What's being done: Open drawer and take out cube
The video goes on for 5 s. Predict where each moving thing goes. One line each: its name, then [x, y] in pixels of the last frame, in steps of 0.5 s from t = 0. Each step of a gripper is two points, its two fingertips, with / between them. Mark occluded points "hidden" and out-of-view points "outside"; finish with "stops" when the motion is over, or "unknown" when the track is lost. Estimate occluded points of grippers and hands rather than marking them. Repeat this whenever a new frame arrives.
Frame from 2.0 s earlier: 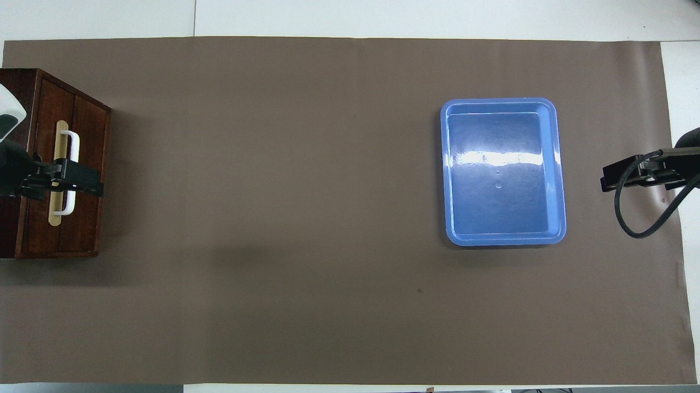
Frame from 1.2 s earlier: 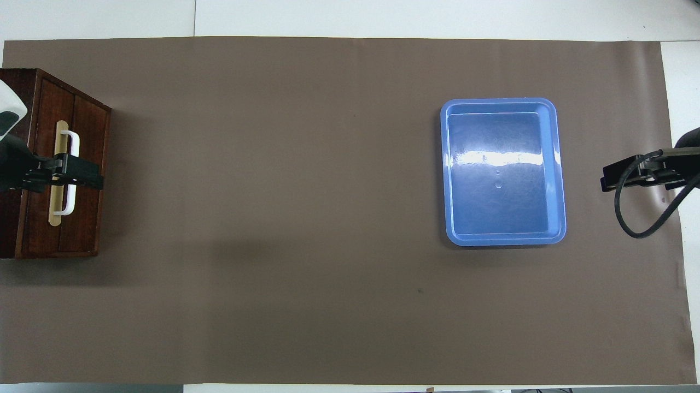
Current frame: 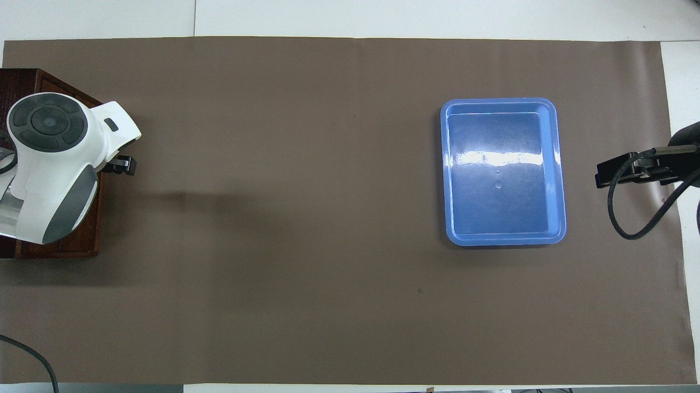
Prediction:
wooden drawer with white handle: [50, 168] [50, 168] [54, 168] [69, 166] [79, 165] stops
robot's left gripper: [116, 167]/[63, 159] [113, 170]/[61, 163] [131, 167]/[82, 166] [169, 164]/[121, 164] [182, 166]/[135, 166] [191, 166]/[145, 168] [191, 166]/[145, 168] [180, 145]/[129, 159] [66, 114]/[37, 159] [50, 118]/[46, 166] [71, 136]/[71, 180]
robot's right gripper: [660, 177]/[600, 180] [659, 177]/[600, 180] [666, 177]/[607, 179] [666, 177]/[606, 179] [666, 177]/[606, 179] [662, 180]/[603, 182] [661, 181]/[602, 183] [661, 182]/[602, 184] [660, 182]/[601, 184] [655, 183]/[596, 186] [638, 177]/[580, 183]

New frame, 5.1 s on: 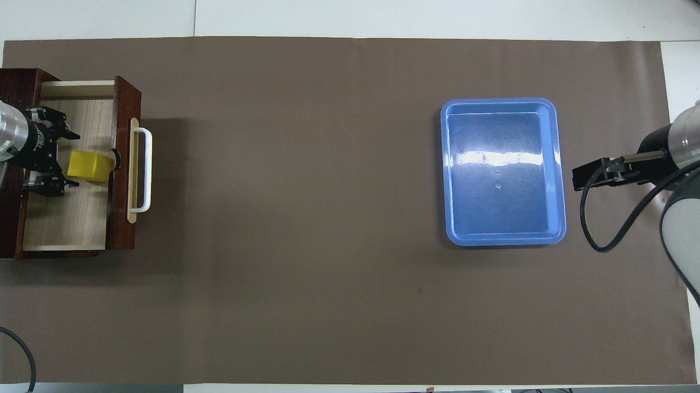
yellow cube: [90, 166] [90, 166] [83, 157] [95, 137] [184, 130] [278, 141] [308, 148] [317, 154] stops
robot's left gripper: [73, 138]/[73, 181] [76, 142]/[76, 183] [73, 144]/[73, 170] [75, 119]/[74, 147] [175, 119]/[180, 147] [259, 129]/[268, 157] [289, 138]/[300, 166] [300, 144]/[310, 172] stops
robot's right gripper: [636, 177]/[578, 183] [643, 177]/[584, 182] [644, 177]/[585, 182] [646, 177]/[588, 181] [624, 182]/[575, 155] [517, 175]/[495, 128] [422, 175]/[414, 126] [378, 184]/[368, 136] [371, 181]/[359, 133] [363, 159]/[354, 112] [346, 156]/[336, 108]

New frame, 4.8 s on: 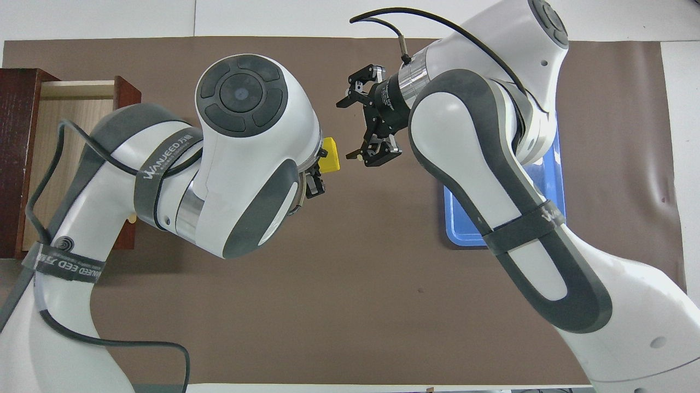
yellow cube: [323, 155] [322, 157] [318, 157] [317, 157] [318, 155] [317, 155] [317, 152] [321, 149] [367, 119] [472, 122] [504, 152]
robot's left gripper: [302, 146]/[313, 173] [302, 147]/[313, 174] [298, 148]/[309, 175] [296, 147]/[307, 174] [297, 146]/[308, 173] [297, 146]/[308, 173] [295, 145]/[307, 172] [298, 142]/[309, 170] [272, 130]/[291, 175] [193, 134]/[207, 177] [143, 130]/[152, 173]
robot's right gripper: [350, 154]/[340, 107] [343, 157]/[333, 109] [334, 165]/[323, 118] [333, 170]/[322, 123] [326, 175]/[315, 129] [324, 177]/[312, 131] [319, 170]/[311, 142] [321, 167]/[314, 139] [367, 136]/[361, 108] [474, 135]/[471, 109] [505, 167]/[502, 143]

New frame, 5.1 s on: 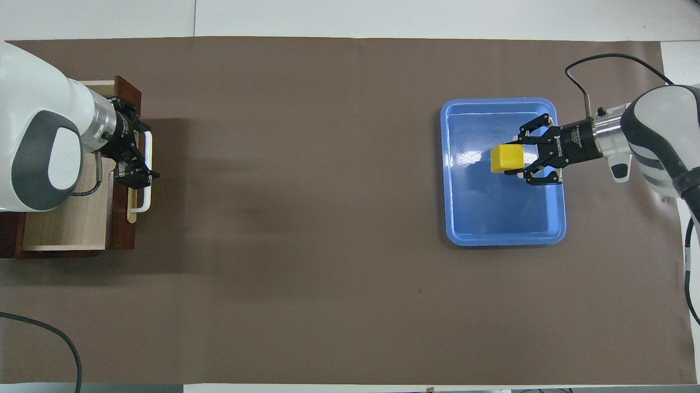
wooden drawer with white handle: [83, 165] [82, 165] [70, 166] [58, 167] [50, 168] stops
yellow cube: [507, 158] [499, 172] [497, 177] stops
robot's left gripper: [146, 131]/[154, 174] [133, 133]/[136, 177] [111, 134]/[111, 178] [63, 137]/[61, 182] [51, 140]/[47, 184] [46, 140]/[34, 186] [84, 153]/[46, 196] [104, 174]/[50, 197] [105, 187]/[49, 200] [107, 191]/[51, 196] [105, 180]/[49, 185]
robot's right gripper: [503, 172]/[500, 149] [495, 183]/[493, 161] [493, 191]/[491, 169] [493, 193]/[490, 171] [509, 191]/[503, 157] [573, 186]/[553, 142] [640, 182]/[597, 148] [657, 186]/[600, 175] [660, 181]/[603, 179] [671, 179]/[612, 180] [670, 185]/[611, 188]

